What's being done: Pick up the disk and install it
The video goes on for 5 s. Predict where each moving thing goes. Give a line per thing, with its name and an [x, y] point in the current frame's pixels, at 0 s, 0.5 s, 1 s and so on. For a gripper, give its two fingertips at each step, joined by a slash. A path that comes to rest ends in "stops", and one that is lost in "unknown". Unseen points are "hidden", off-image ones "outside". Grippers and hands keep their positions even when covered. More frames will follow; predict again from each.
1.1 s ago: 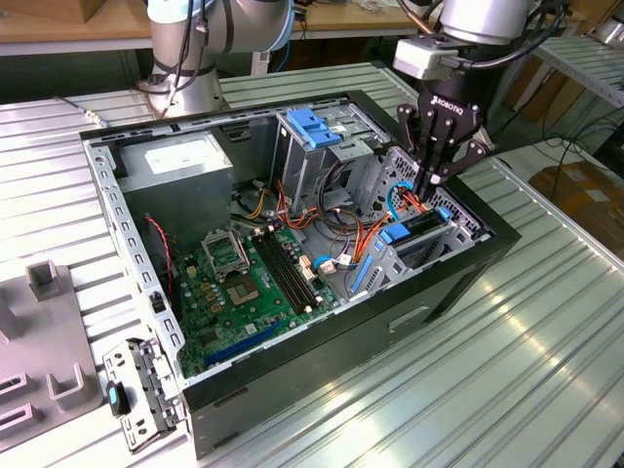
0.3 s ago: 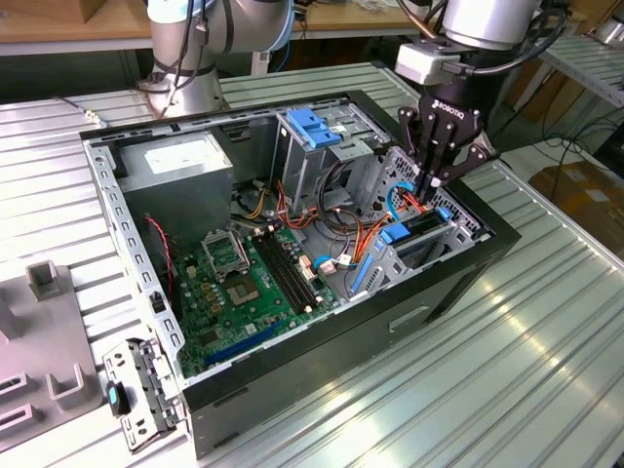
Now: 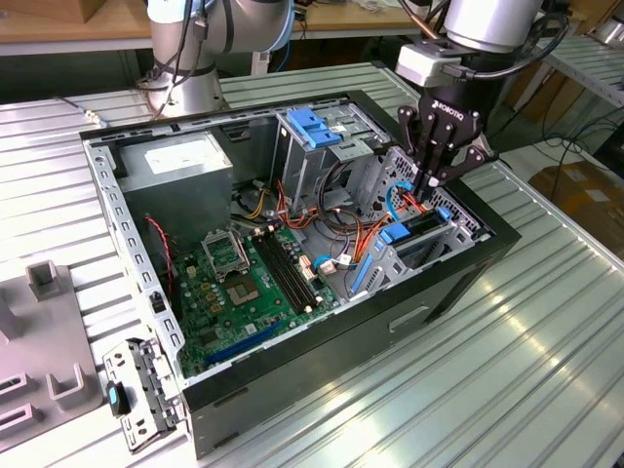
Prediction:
gripper: [421, 192]/[424, 195] [420, 192]/[424, 195] [420, 192]/[424, 195] [419, 192]/[423, 195] [418, 192]/[422, 194] [415, 191]/[418, 193] [414, 193]/[417, 196] [417, 196]/[420, 199] [418, 199]/[421, 202] [420, 204]/[424, 207] [420, 206]/[423, 209]

